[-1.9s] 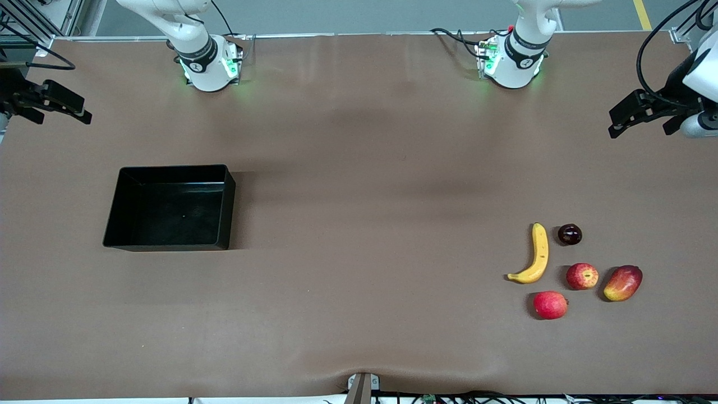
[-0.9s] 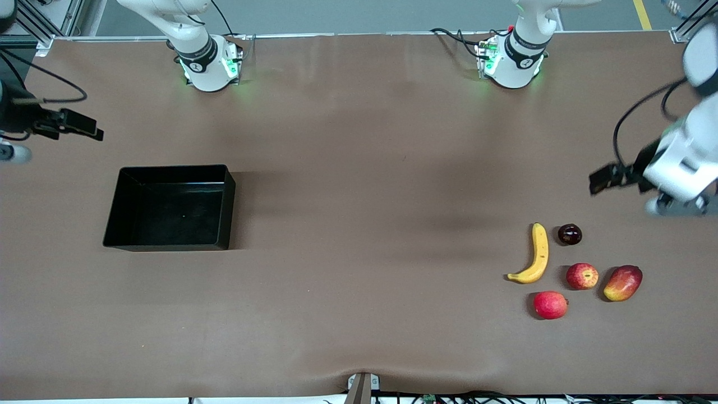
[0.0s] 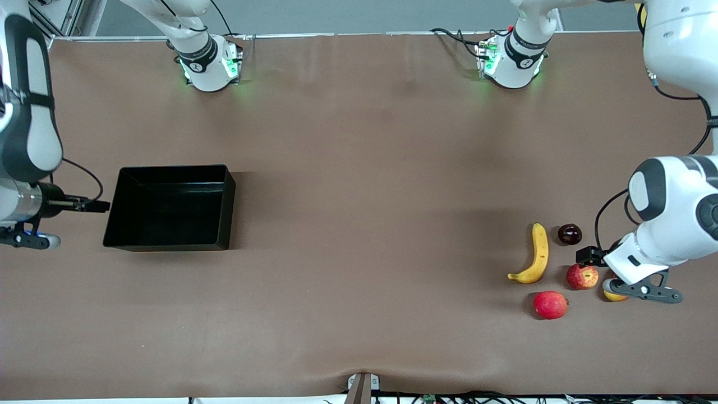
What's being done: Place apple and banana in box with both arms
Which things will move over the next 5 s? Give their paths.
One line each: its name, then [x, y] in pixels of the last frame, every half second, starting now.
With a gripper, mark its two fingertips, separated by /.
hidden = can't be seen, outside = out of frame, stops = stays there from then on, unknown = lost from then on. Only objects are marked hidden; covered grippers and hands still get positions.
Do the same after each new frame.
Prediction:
black box: [171, 208] [171, 208] [170, 208] [210, 213] [282, 222] [354, 226] [378, 226] stops
red-yellow apple: [582, 276] [582, 276] [582, 276] [583, 276] [585, 277] [589, 268] [560, 251] [498, 234] hidden [413, 217] hidden
robot's left gripper: [581, 265]/[619, 273] [577, 272]/[612, 282] [569, 273]/[602, 283] [569, 275]/[597, 284] [573, 278]/[595, 285] [583, 270]/[608, 278] [550, 251]/[575, 257] [486, 236]/[510, 240] [426, 222]/[450, 225] [400, 219]/[421, 221] [399, 217]/[419, 219]
robot's right gripper: [73, 201]/[107, 207] [85, 212]/[112, 214] [109, 205]/[115, 205] [133, 196]/[134, 196] [220, 204]/[222, 204] [299, 208]/[301, 209] [318, 212]/[331, 214] [235, 217]/[264, 227] [108, 197]/[137, 214] [23, 107]/[69, 122] [39, 116]/[81, 124]

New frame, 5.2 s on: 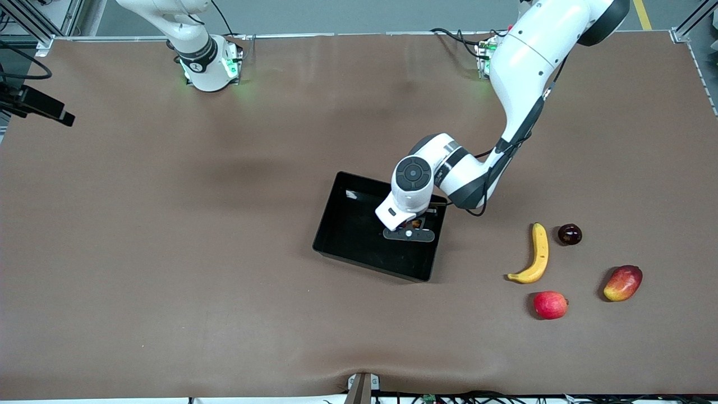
yellow banana: [535, 256] [535, 256] [535, 256] [535, 256] [535, 256] [535, 256] [531, 254] [510, 249] [464, 233] [413, 222] [385, 217]
robot's left gripper: [398, 218]/[419, 219] [403, 229]/[436, 229] [470, 237]/[507, 241] [512, 240]/[546, 248] [523, 251]/[555, 262] [528, 253]/[550, 262] [531, 256]/[542, 260] [512, 249]/[525, 254] [466, 232]/[479, 235] [409, 216]/[422, 219] [375, 217]/[387, 219]

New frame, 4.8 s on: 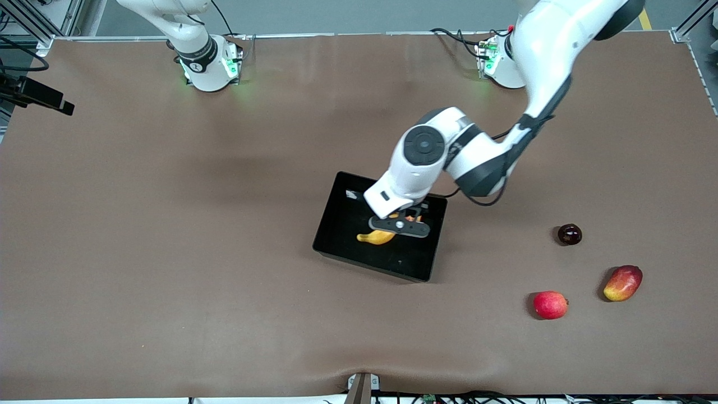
yellow banana: [387, 215] [381, 219] [374, 222] stops
robot's left gripper: [387, 214]/[400, 216] [365, 220]/[377, 222] [369, 222]/[381, 224] [368, 224]/[382, 226] [370, 231]/[403, 234] [446, 233]/[487, 228] [532, 221]/[577, 213] [565, 188]/[613, 179] [580, 168]/[630, 163] [581, 151]/[630, 148] [581, 148]/[629, 146]

